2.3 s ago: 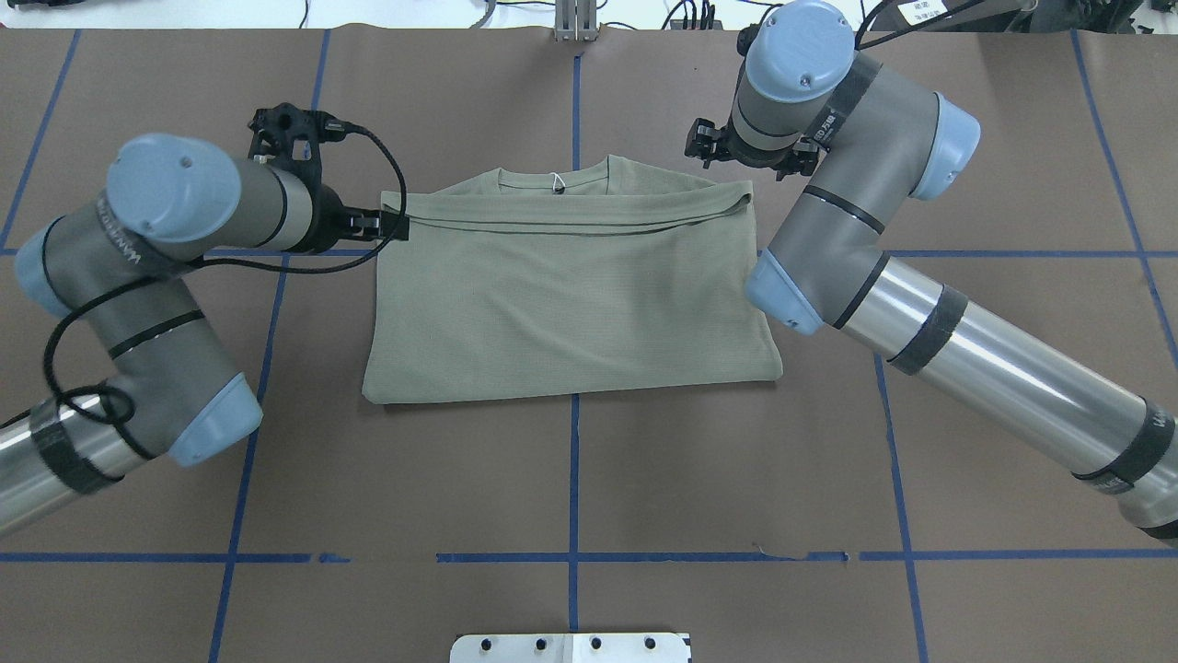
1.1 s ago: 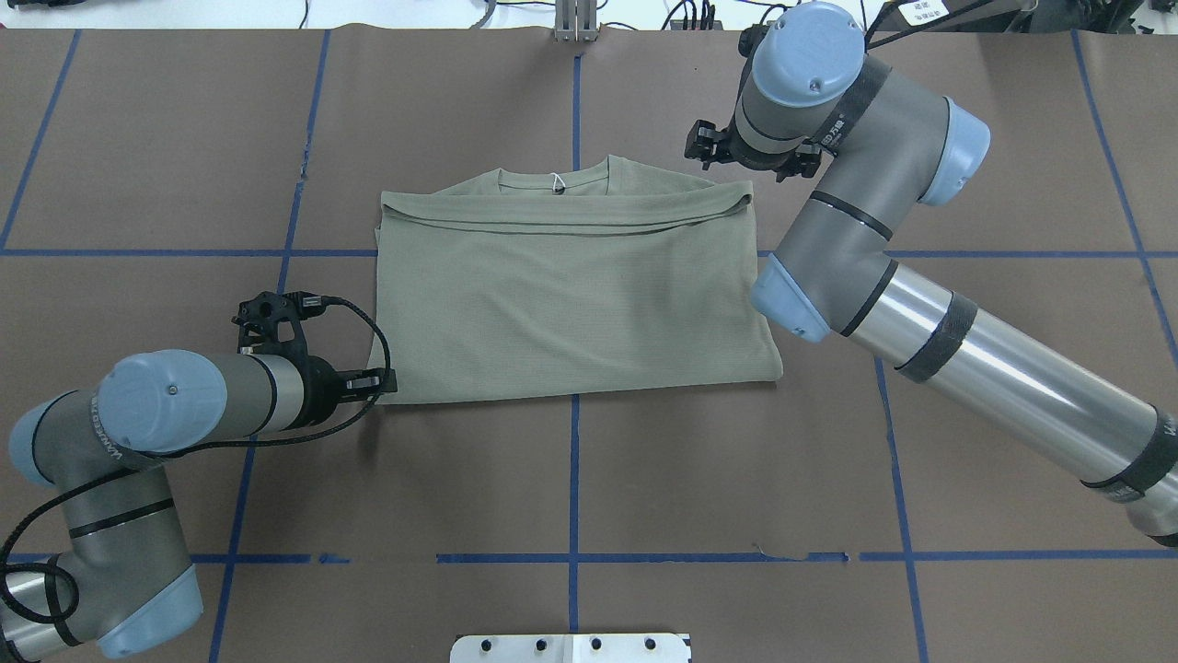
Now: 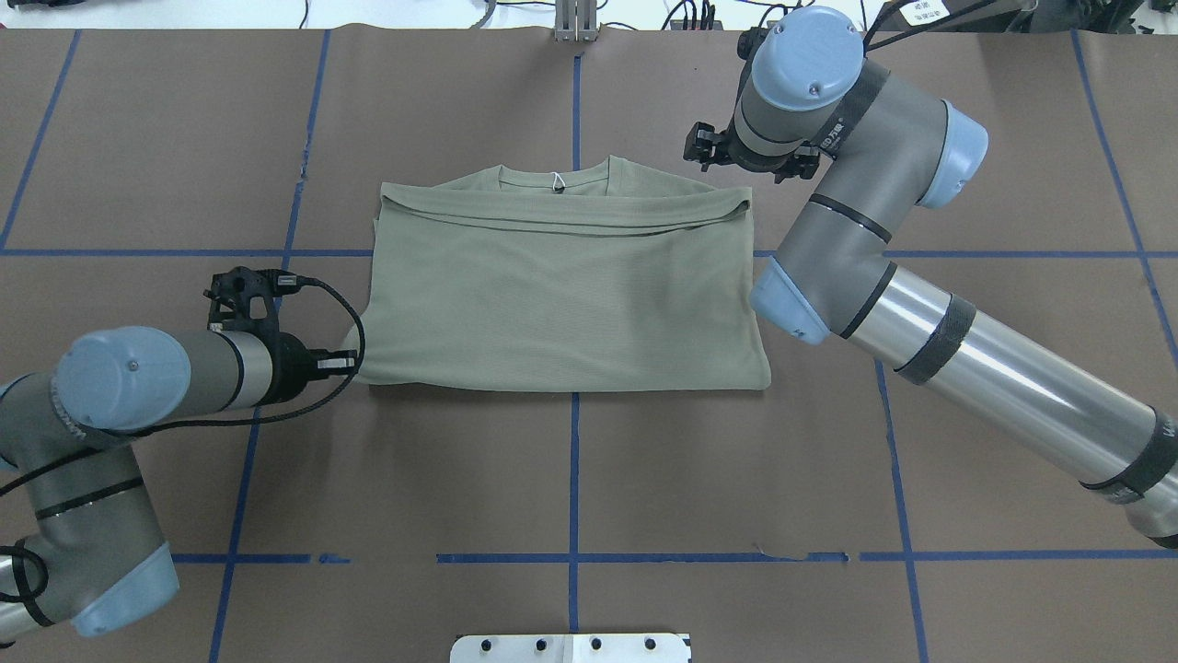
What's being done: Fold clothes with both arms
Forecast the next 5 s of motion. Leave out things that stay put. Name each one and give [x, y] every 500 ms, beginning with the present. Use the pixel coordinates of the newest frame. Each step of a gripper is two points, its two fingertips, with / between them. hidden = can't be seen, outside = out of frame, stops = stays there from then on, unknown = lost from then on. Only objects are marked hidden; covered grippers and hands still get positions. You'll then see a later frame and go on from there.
olive green T-shirt: [565, 280] [509, 269] [478, 232] [468, 227] [464, 225] [464, 225] [464, 225] [464, 225] [464, 225] [468, 233] [492, 277]
robot's left gripper: [347, 359]/[349, 359] [281, 235]/[283, 235] [287, 123]/[289, 124] [281, 89]/[308, 94] [271, 110]/[331, 120] [276, 119]/[337, 127] [283, 127]/[343, 135] [283, 130]/[343, 138] [286, 134]/[345, 142] stops
robot's right gripper: [706, 165]/[773, 175] [700, 171]/[767, 182] [697, 173]/[763, 184] [660, 177]/[727, 188] [598, 194]/[656, 210] [598, 227]/[644, 242] [596, 255]/[640, 268] [595, 264]/[635, 276] [610, 270]/[617, 272] [612, 265]/[614, 266] [625, 364]/[627, 364]

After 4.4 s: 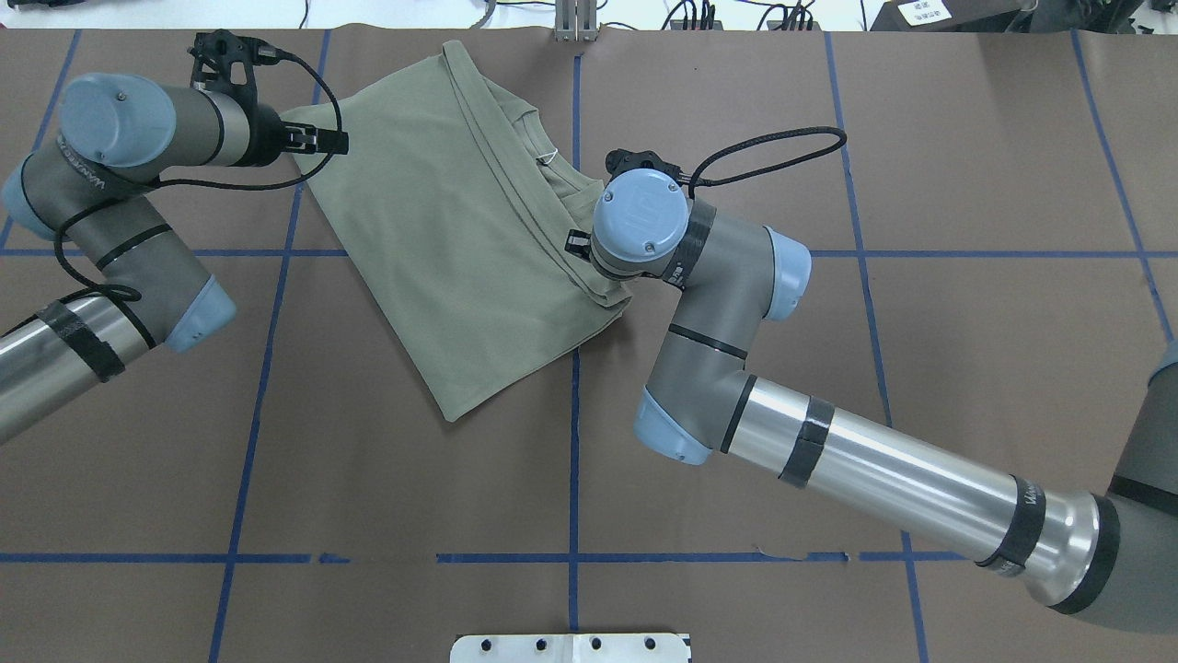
olive green T-shirt: [464, 225] [487, 268] [511, 312] [517, 324] stops
robot's left gripper: [286, 135]/[346, 144] [289, 139]/[349, 147] [292, 141]/[351, 149] [294, 141]/[354, 149] [299, 144]/[358, 152] [303, 150]/[362, 158] [305, 153]/[363, 161] stops
robot's right gripper: [610, 264]/[613, 265] [626, 339]/[628, 340] [617, 434]/[619, 435] [611, 435]/[634, 439] [573, 395]/[643, 395] [567, 394]/[635, 386] [581, 397]/[647, 386] [578, 393]/[645, 381] [568, 389]/[631, 379] [576, 390]/[621, 383] [568, 398]/[613, 391]

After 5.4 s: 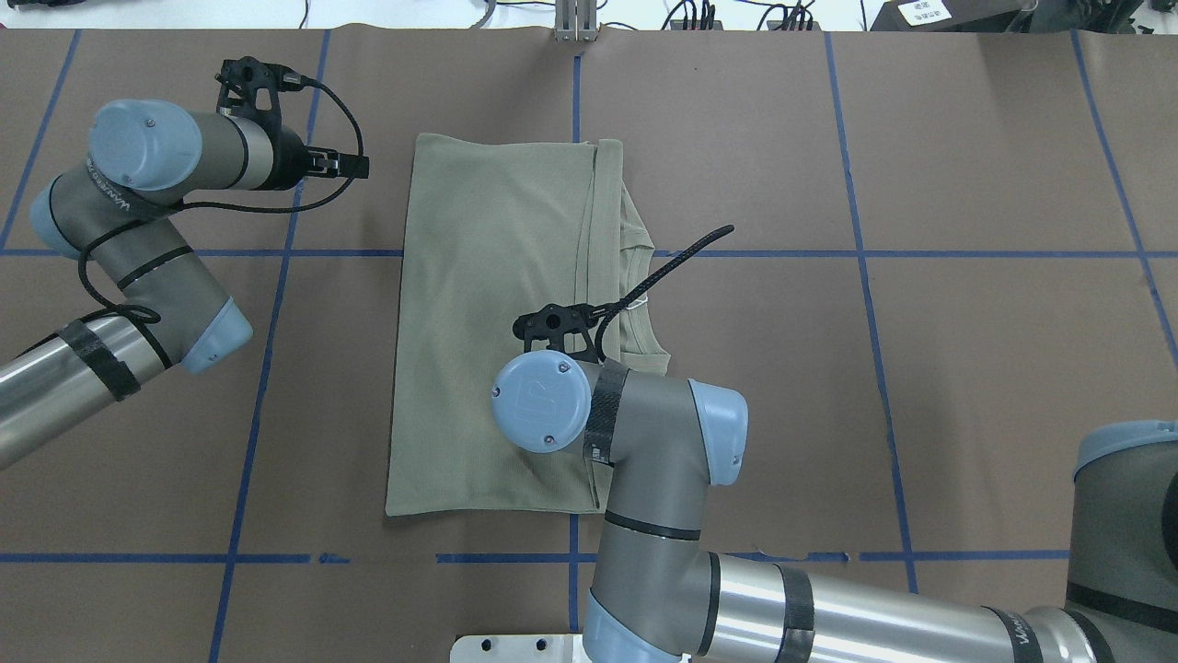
olive green T-shirt: [517, 324] [519, 325] [521, 326] [521, 326] [524, 325] [534, 323] [548, 327] stops
robot's right gripper: [565, 411]/[609, 403] [580, 415]/[608, 409] [586, 413]/[606, 409] [585, 411]/[600, 408] [592, 407]/[592, 407] [624, 396]/[625, 395] [666, 412]/[667, 412] [638, 409]/[677, 402] [617, 393]/[686, 382] [626, 398]/[693, 382] [656, 373]/[721, 355]

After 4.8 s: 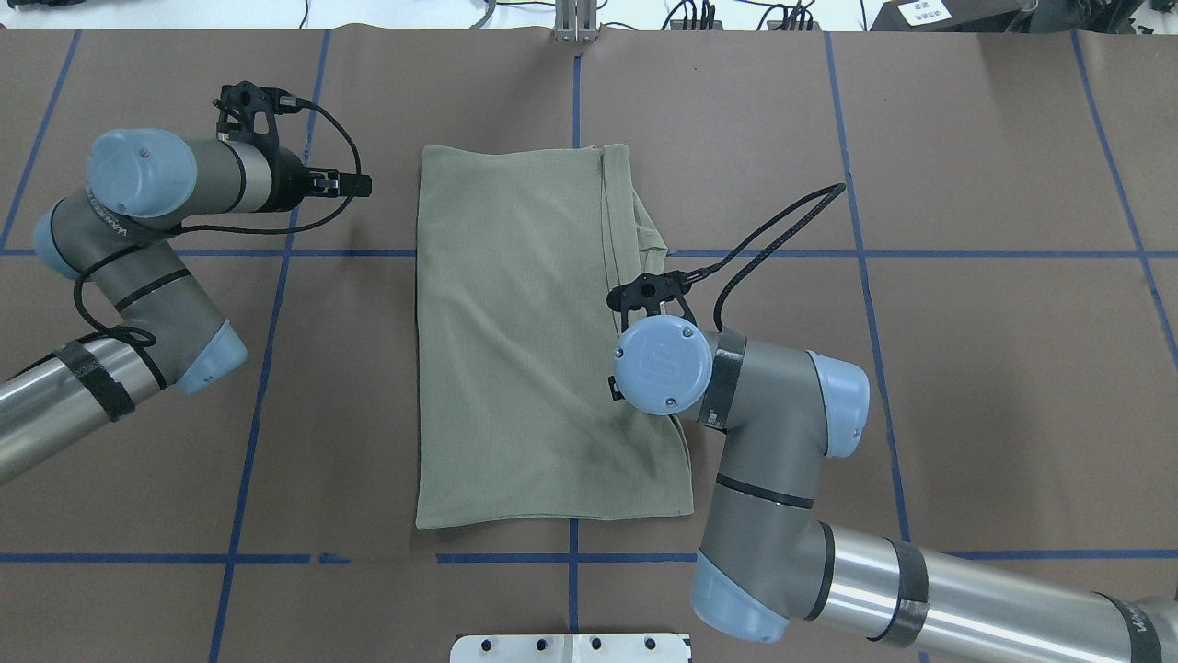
robot's right gripper: [642, 384]/[708, 367] [697, 344]/[762, 326] [679, 311]/[746, 296] [614, 372]/[673, 360] [630, 383]/[654, 376] [644, 367]/[646, 366] [670, 366]/[683, 363] [660, 374]/[716, 363] [613, 341]/[680, 330] [617, 331]/[681, 316] [644, 322]/[707, 304]

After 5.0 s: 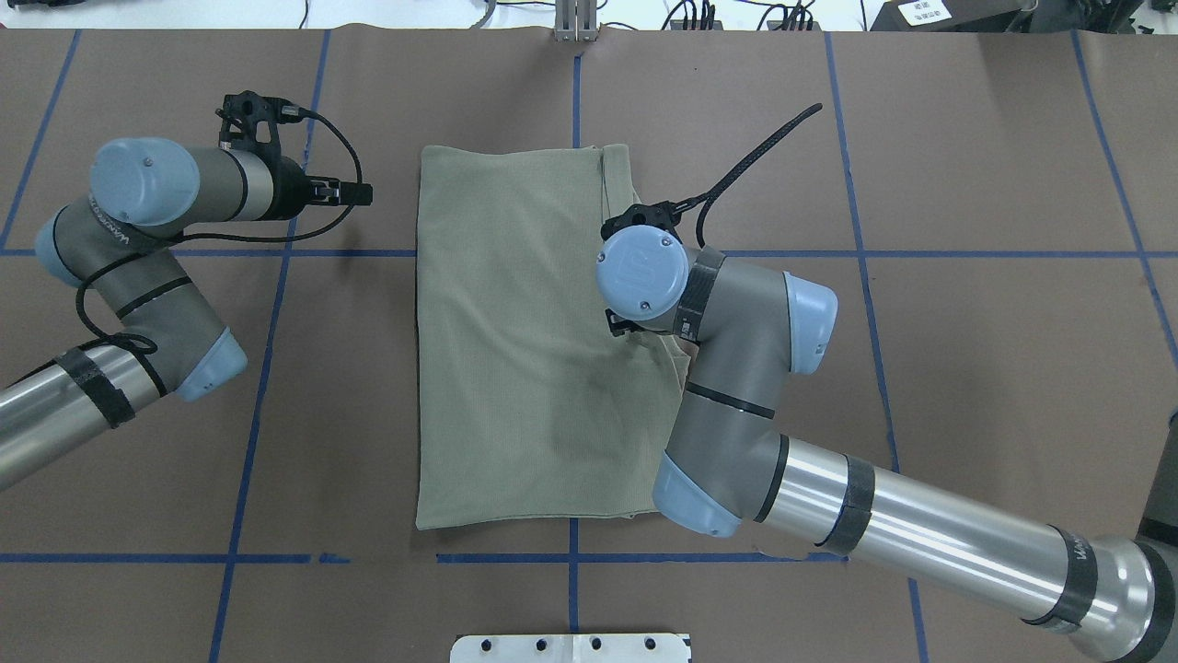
robot's left gripper: [314, 188]/[370, 194] [315, 187]/[371, 193] [315, 187]/[371, 193] [317, 189]/[373, 195] [317, 191]/[373, 197] [317, 191]/[373, 198] [317, 191]/[373, 198] [318, 191]/[374, 198] [341, 199]/[396, 198] [340, 336]/[394, 327] [363, 474]/[412, 449]
robot's right gripper: [642, 323]/[705, 305] [709, 298]/[771, 277] [662, 264]/[728, 247] [604, 266]/[667, 253] [613, 286]/[674, 272] [631, 277]/[692, 260] [676, 267]/[736, 249] [696, 254]/[759, 236] [665, 258]/[733, 252] [671, 352]/[741, 367] [663, 408]/[726, 437]

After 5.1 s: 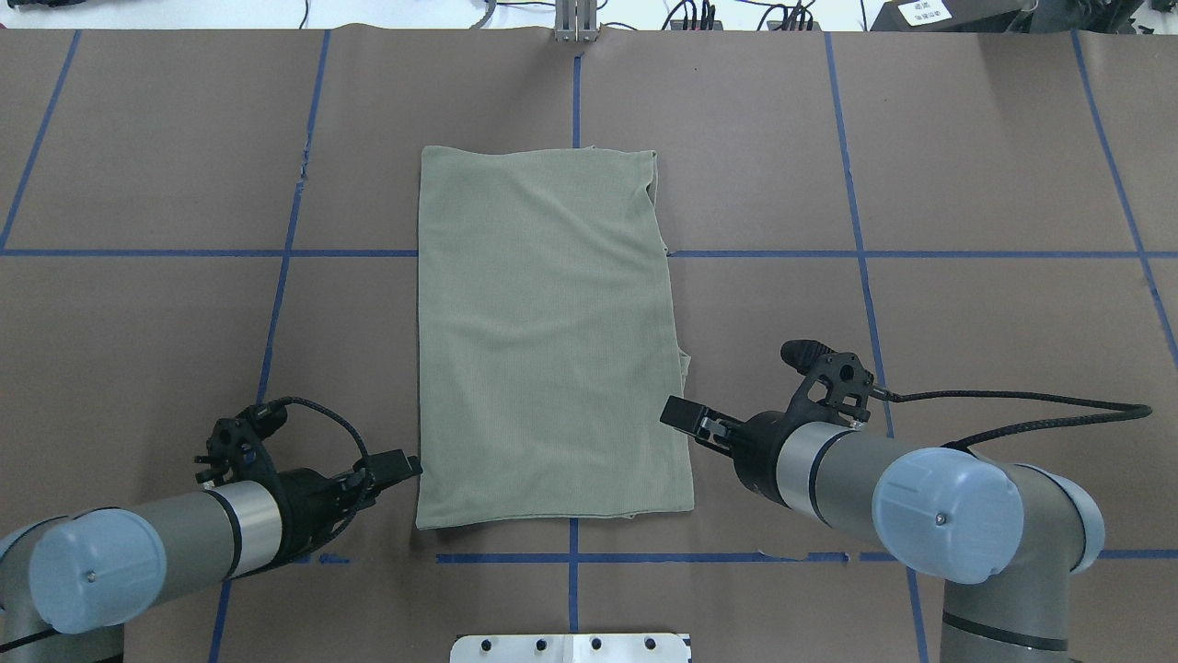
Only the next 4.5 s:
robot's left gripper: [375, 490]/[420, 462] [419, 520]/[462, 489] [430, 521]/[467, 494] [452, 506]/[454, 505] stops
robot's right gripper: [666, 411]/[728, 441] [671, 414]/[732, 444] [669, 415]/[730, 445] [663, 423]/[724, 452] [634, 460]/[689, 496] [619, 477]/[674, 512] [615, 468]/[666, 501] [614, 464]/[665, 496] [609, 461]/[659, 492] [613, 463]/[641, 481]

